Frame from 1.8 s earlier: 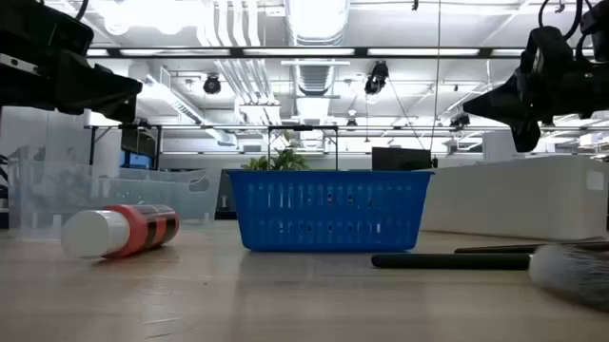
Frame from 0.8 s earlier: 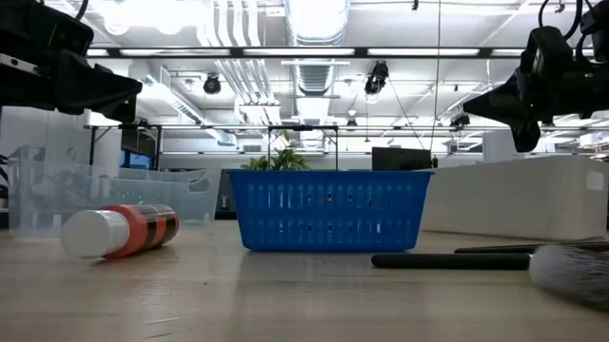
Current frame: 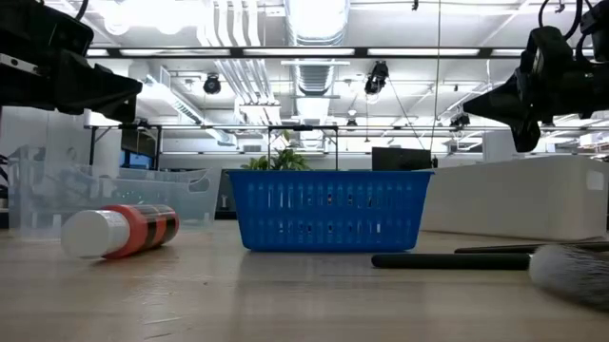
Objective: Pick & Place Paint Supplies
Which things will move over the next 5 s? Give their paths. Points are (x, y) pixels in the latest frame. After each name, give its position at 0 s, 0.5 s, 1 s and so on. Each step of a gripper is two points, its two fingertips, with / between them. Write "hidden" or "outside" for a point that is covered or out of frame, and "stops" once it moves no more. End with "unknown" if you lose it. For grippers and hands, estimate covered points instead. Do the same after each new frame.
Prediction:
robot's left gripper: (141, 90)/(136, 89) (141, 90)/(137, 89) (141, 90)/(137, 89) (141, 90)/(137, 89) (141, 90)/(137, 89) (142, 82)/(138, 81) (143, 43)/(139, 40) (114, 19)/(107, 15) outside outside outside
robot's right gripper: (461, 109)/(461, 109) (461, 109)/(461, 109) (461, 109)/(461, 109) (461, 109)/(461, 109) (461, 107)/(461, 108) (460, 99)/(460, 99) (492, 115)/(493, 115) (462, 73)/(462, 73) outside outside (383, 1)/(383, 1)

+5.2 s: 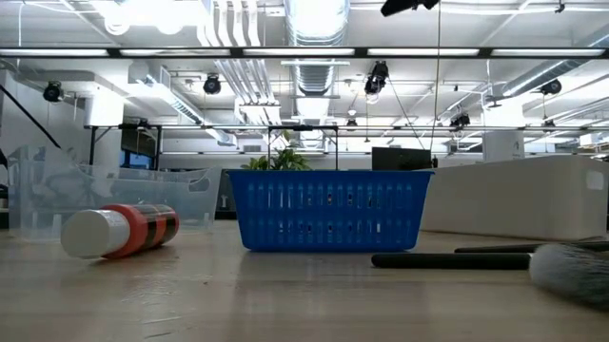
fluffy brush with black handle: (580, 276) (580, 276) (580, 276) (580, 276) (580, 276) (580, 276) (583, 277) (579, 270) (542, 207) (474, 79) (444, 10)
robot's right gripper: (383, 13)/(383, 13) (426, 33)/(423, 41) (487, 24)/(462, 50) outside/(576, 115) outside/(596, 205) outside/(607, 226) outside outside (597, 234)/(595, 234) outside outside

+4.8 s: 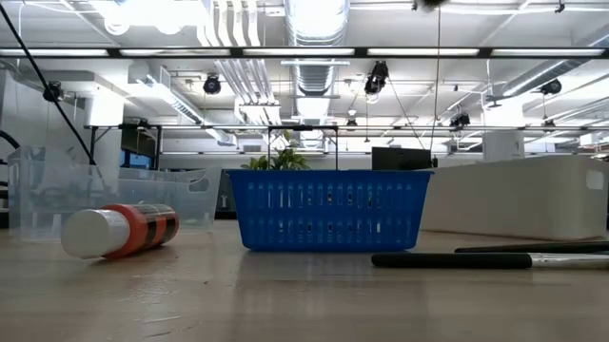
fluffy brush with black handle: (434, 2) (459, 21) (500, 112) (486, 131) (473, 150) hidden hidden hidden hidden hidden hidden
robot's right gripper: outside (418, 19)/(418, 19) (452, 105)/(452, 105) (464, 156)/(464, 156) (460, 166)/(461, 166) (460, 166)/(460, 166) (449, 162)/(461, 159) (446, 162)/(460, 159) (455, 122)/(461, 124) outside outside

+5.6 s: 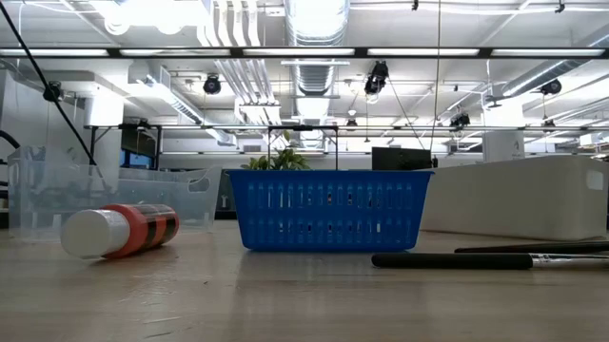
thin black and yellow paintbrush: (552, 248) (552, 248) (552, 248) (552, 248) (552, 248) (552, 248) (550, 248) (541, 228) (539, 224) (540, 210) (540, 133)

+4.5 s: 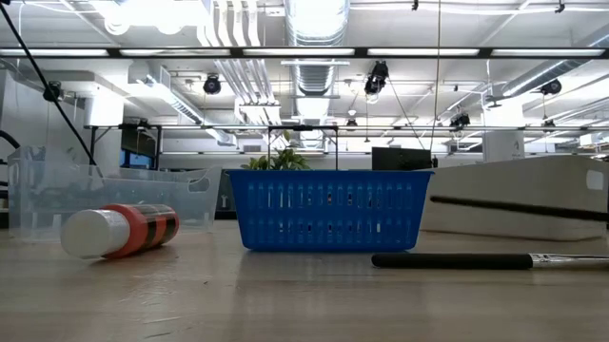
thin black and yellow paintbrush: (540, 210) (540, 133) (535, 91) (519, 77) (496, 105) (481, 125) (486, 151) (495, 162) hidden hidden hidden
white plastic bin: (514, 199) (514, 199) (514, 199) (514, 199) (514, 199) (514, 199) (514, 199) (514, 199) (516, 198) (533, 199) (533, 199)
robot's right gripper: outside outside outside (594, 96)/(594, 96) (561, 122)/(561, 122) (547, 133)/(547, 133) (552, 153)/(552, 153) (568, 161)/(568, 161) (583, 175)/(583, 175) (589, 183)/(589, 183) (586, 183)/(586, 183)

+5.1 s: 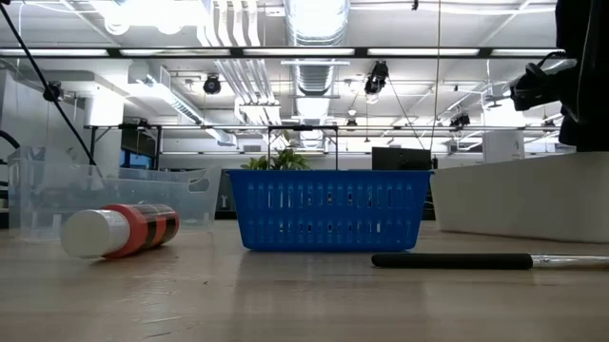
robot's right gripper: (585, 183)/(585, 183) (567, 182)/(567, 182) (565, 184)/(565, 182) (559, 187)/(560, 176) (555, 170)/(555, 161) (525, 138)/(528, 133) (499, 139)/(499, 139) (467, 162)/(467, 162) (450, 183)/(450, 183) (433, 180)/(433, 180) (430, 178)/(430, 178)

